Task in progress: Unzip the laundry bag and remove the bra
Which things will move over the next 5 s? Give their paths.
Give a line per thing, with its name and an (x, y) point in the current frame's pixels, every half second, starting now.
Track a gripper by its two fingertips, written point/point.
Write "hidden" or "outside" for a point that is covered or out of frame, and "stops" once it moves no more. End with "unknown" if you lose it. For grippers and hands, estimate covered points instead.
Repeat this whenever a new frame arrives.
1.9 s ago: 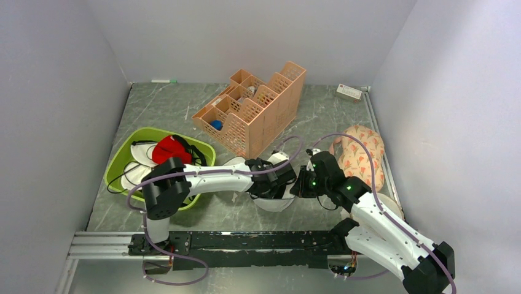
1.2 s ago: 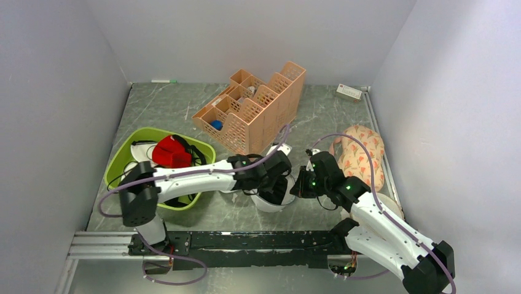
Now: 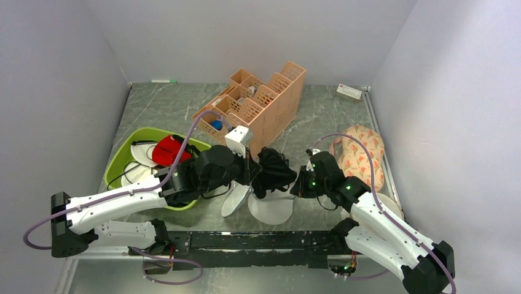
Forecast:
black bra: (274, 172) (257, 163) (214, 137) (188, 158) (181, 171) stops
robot's left gripper: (262, 167)/(262, 167) (244, 153)/(244, 153) (200, 130)/(200, 130) (178, 144)/(178, 144) (167, 162)/(167, 162) (161, 163)/(162, 163) (161, 158)/(179, 150) (198, 169)/(214, 163) (214, 197)/(232, 198) (210, 199)/(221, 200) (218, 199)/(220, 199)

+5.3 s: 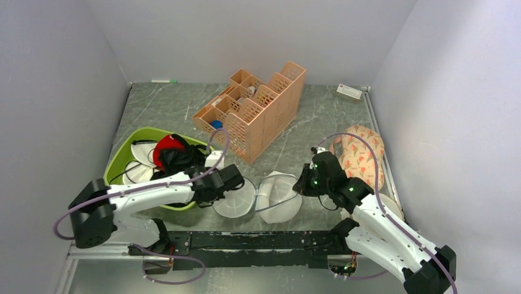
white mesh laundry bag: (259, 197) (244, 188) (239, 183) (243, 185) (246, 188) stops
robot's left gripper: (213, 191)/(213, 191) (199, 167)/(199, 167) (208, 156)/(208, 156) (244, 173)/(244, 173) (261, 188)/(261, 188) (263, 194)/(267, 196) (253, 175)/(271, 184) (224, 158)/(244, 163) (217, 164)/(238, 168) (216, 168)/(236, 172) (216, 171)/(235, 174)
robot's right gripper: (294, 188)/(295, 188) (272, 186)/(273, 186) (263, 184)/(268, 183) (281, 172)/(294, 172) (307, 166)/(321, 169) (301, 171)/(315, 173) (287, 176)/(303, 177) (244, 181)/(256, 179) (239, 194)/(250, 193) (239, 192)/(251, 191) (244, 187)/(258, 184)

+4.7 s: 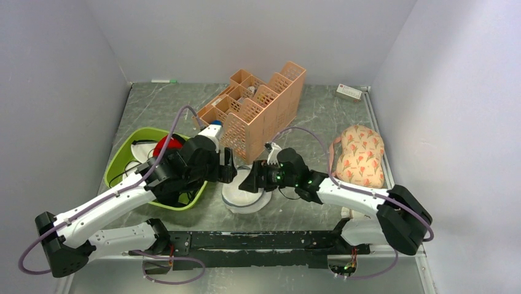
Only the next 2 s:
robot's left gripper: (216, 168)/(236, 172) (215, 173)/(235, 176) (194, 112)/(219, 117) (136, 79)/(166, 82) (139, 83)/(170, 85)
robot's right gripper: (239, 187)/(252, 185) (250, 185)/(268, 182) (299, 127)/(329, 128) (355, 107)/(388, 111) (357, 110)/(391, 113)

